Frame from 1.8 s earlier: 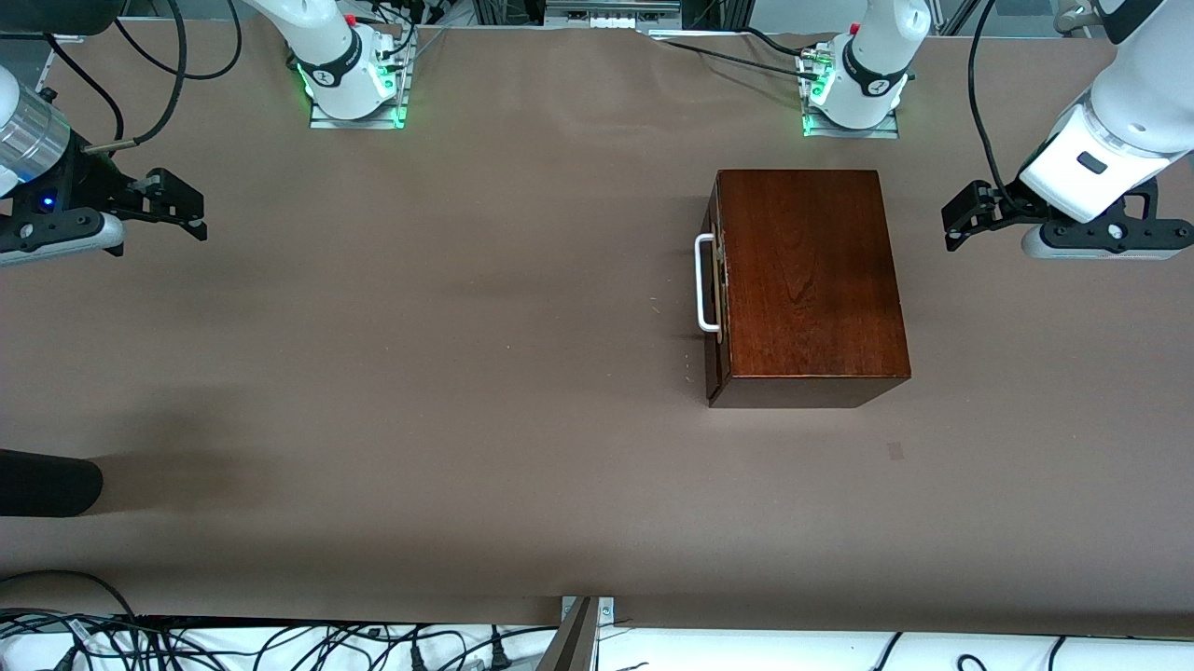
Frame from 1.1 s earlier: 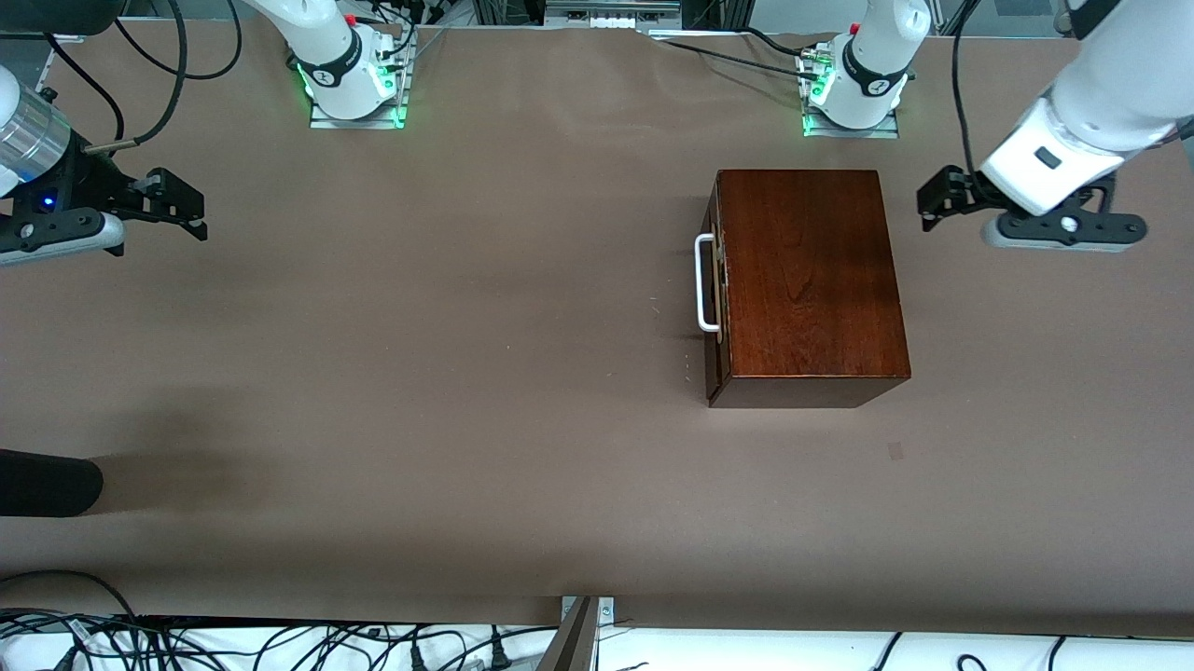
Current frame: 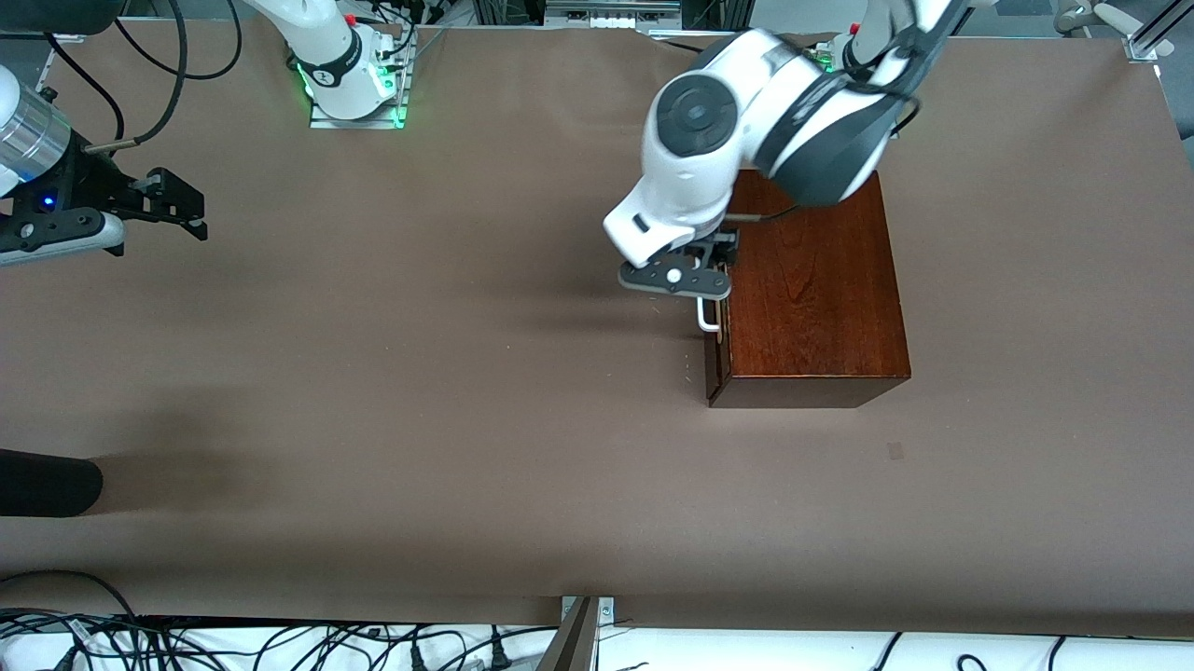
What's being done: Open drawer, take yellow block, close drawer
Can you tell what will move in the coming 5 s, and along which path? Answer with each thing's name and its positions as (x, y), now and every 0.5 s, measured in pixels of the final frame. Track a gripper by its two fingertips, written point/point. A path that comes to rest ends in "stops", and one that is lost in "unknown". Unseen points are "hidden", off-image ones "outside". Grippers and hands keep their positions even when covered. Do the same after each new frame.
wooden drawer with white handle: (795, 287) (795, 287) (795, 287) (795, 287) (795, 287) (761, 287) (738, 287) (726, 287) stops
yellow block: hidden hidden hidden hidden hidden (705, 257) (689, 256) (677, 257) stops
robot's left gripper: (645, 253)/(707, 262) (650, 272)/(705, 274) (667, 272)/(720, 275) (660, 277)/(711, 279) (655, 281)/(705, 281) (617, 281)/(667, 282) (586, 279)/(637, 280) (580, 278)/(633, 278) (670, 260)/(735, 260) (835, 273)/(913, 279) (961, 258)/(1039, 262)

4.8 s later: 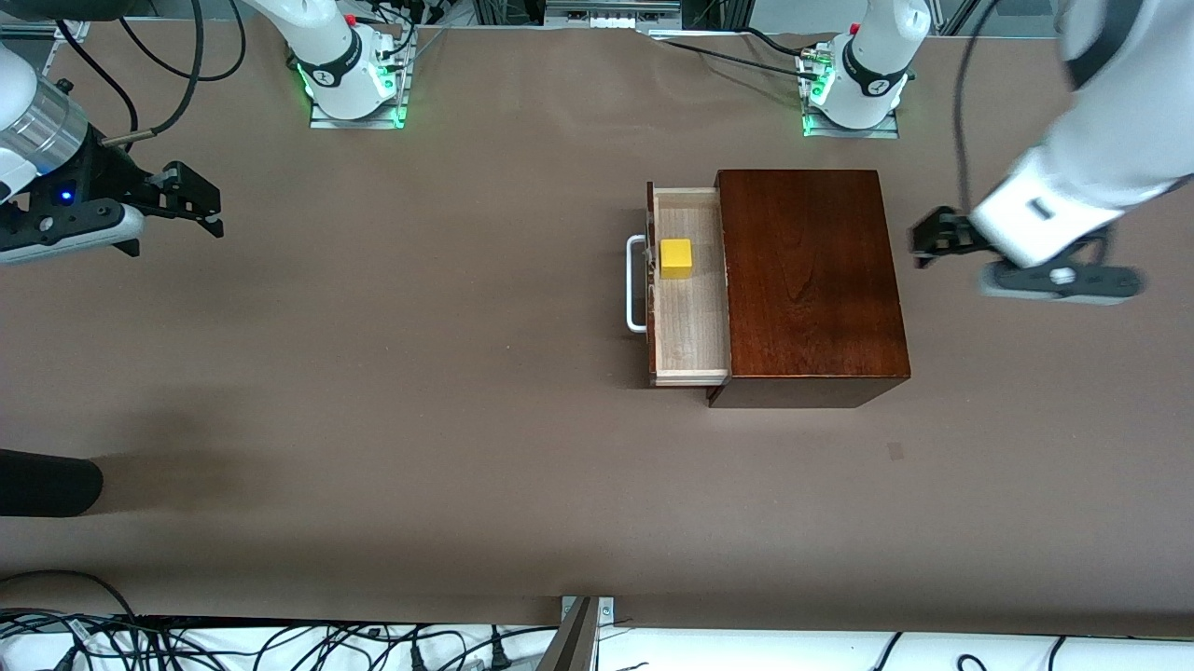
yellow block: (675, 257) (675, 257) (675, 257) (675, 257) (675, 257) (675, 258) (675, 259) (675, 260) (677, 258) (681, 240) (625, 239)
robot's left gripper: (922, 259)/(1001, 265) (980, 245)/(1056, 246) (974, 237)/(1051, 245) (977, 229)/(1052, 238) (970, 229)/(1045, 238) (974, 233)/(1050, 242) (973, 233)/(1049, 243) (968, 239)/(1044, 250) (960, 250)/(1036, 261) (960, 257)/(1037, 268) (952, 259)/(1028, 271)
robot's right gripper: (139, 249)/(217, 232) (185, 251)/(259, 229) (404, 224)/(458, 183) (587, 197)/(614, 146) (650, 244)/(659, 193) (674, 273)/(673, 226) (676, 279)/(674, 233) (675, 284)/(672, 239) (674, 281)/(674, 254) (681, 255)/(683, 227) (611, 266)/(620, 234)

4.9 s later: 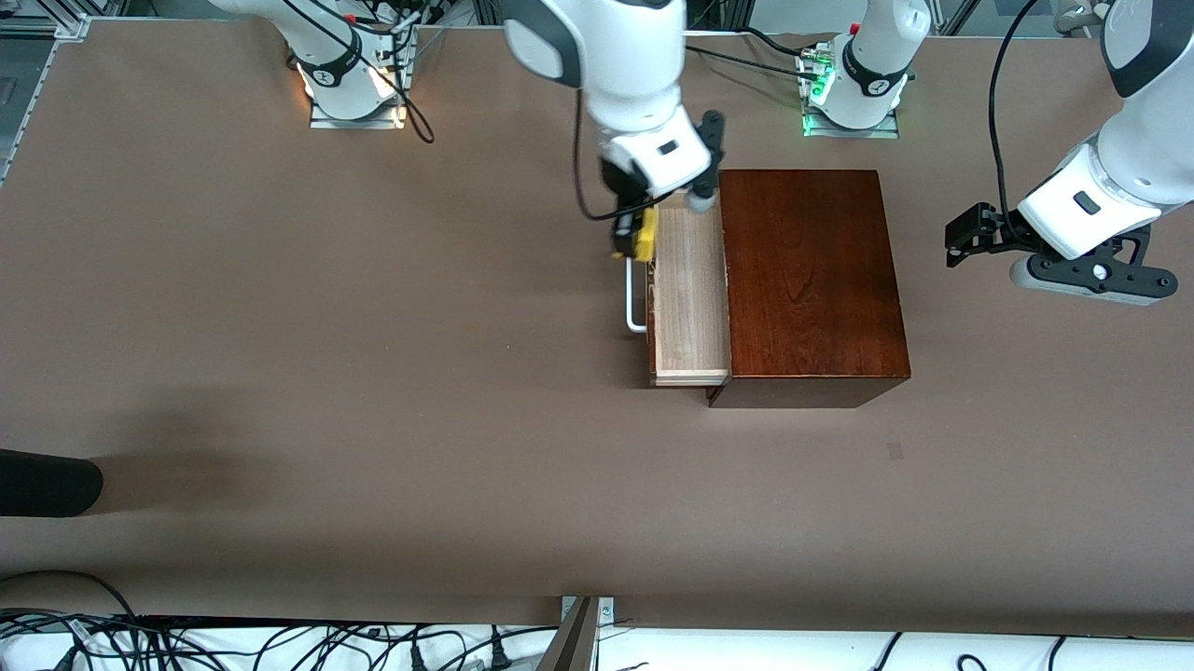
yellow block: (640, 235) (543, 265) (447, 294) (351, 324) (329, 328) (316, 330) (327, 333) (337, 335) stops
robot's left gripper: (953, 259)/(1029, 271) (948, 259)/(1023, 272) (943, 265)/(1018, 278) (935, 263)/(1010, 277) (914, 258)/(989, 275) (881, 245)/(952, 266) (827, 224)/(883, 267) (754, 210)/(785, 268) (658, 211)/(664, 272) (629, 245)/(619, 297) (613, 270)/(603, 319)
robot's right gripper: (628, 256)/(635, 225) (479, 319)/(503, 286) (384, 359)/(417, 330) (332, 345)/(366, 328) (302, 336)/(333, 327) (301, 331)/(330, 325) (322, 337)/(350, 334) (316, 346)/(352, 340) (253, 343)/(309, 329) (185, 280)/(251, 262) (153, 236)/(228, 221)

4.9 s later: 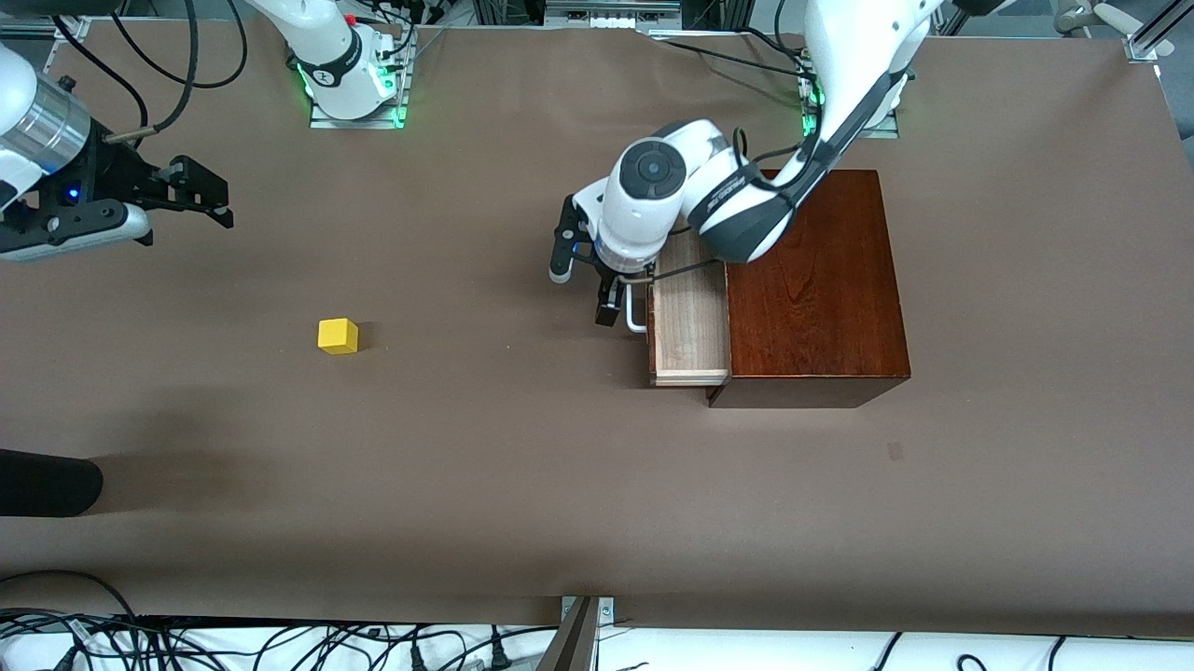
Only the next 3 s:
wooden drawer with white handle: (724, 287) (745, 287) (782, 287) (795, 287) stops
robot's left gripper: (612, 268)/(603, 317) (645, 269)/(637, 319) (684, 268)/(680, 319) (689, 264)/(691, 317) (676, 245)/(708, 298) (842, 248)/(903, 292) (954, 271)/(1035, 281)
robot's right gripper: (153, 238)/(227, 222) (154, 235)/(228, 222) (137, 233)/(212, 223) (126, 232)/(202, 224) stops

